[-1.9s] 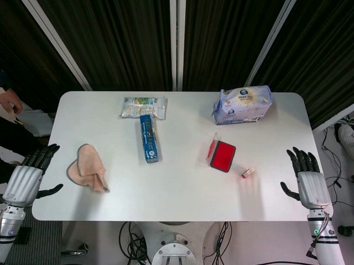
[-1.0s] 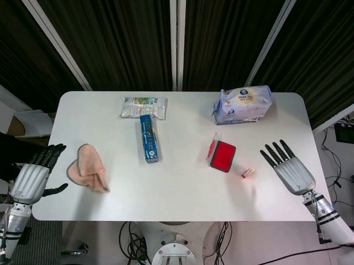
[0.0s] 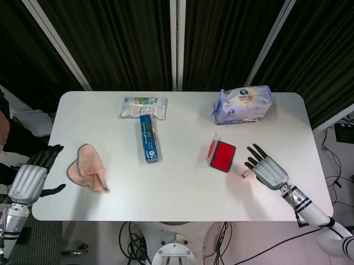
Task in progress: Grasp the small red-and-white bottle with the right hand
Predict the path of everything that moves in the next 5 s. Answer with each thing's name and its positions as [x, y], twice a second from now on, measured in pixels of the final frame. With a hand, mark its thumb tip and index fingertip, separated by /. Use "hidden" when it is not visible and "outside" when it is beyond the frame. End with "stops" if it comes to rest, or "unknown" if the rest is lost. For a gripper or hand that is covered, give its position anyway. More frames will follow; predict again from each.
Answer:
small red-and-white bottle: [248, 173] [248, 173] [248, 173] [248, 173] [246, 170] [242, 164] [228, 160] [225, 159] [229, 157] [226, 159] [225, 158]
left robot hand: [65, 185]/[63, 146] [64, 185]/[62, 146] [63, 185]/[61, 146] [63, 185]/[60, 146] [63, 185]/[60, 146] [63, 185]/[60, 146] [59, 185]/[56, 146] stops
right robot hand: [257, 177]/[245, 163] [252, 176]/[243, 165] [249, 176]/[242, 166] [248, 175]/[242, 167] [248, 174]/[243, 166] [243, 168]/[238, 160] [230, 164]/[224, 155] [226, 162]/[221, 154] [230, 161]/[226, 152] [227, 162]/[223, 154] [226, 162]/[222, 154]

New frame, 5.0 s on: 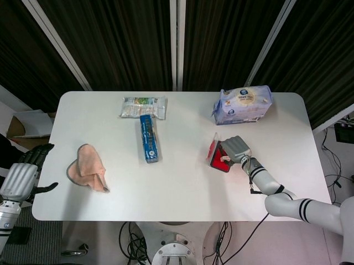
small red-and-white bottle: [225, 158] [225, 157] [226, 157] [237, 163] [249, 173] [253, 177] stops
right robot hand: [226, 162]/[222, 153] [226, 161]/[221, 152] [227, 161]/[223, 152] [236, 167]/[234, 160] [247, 176]/[246, 169] [251, 179]/[251, 173] [251, 179]/[251, 174] [252, 179]/[250, 173] [252, 179]/[249, 173] [253, 179]/[249, 173] [254, 181]/[250, 174]

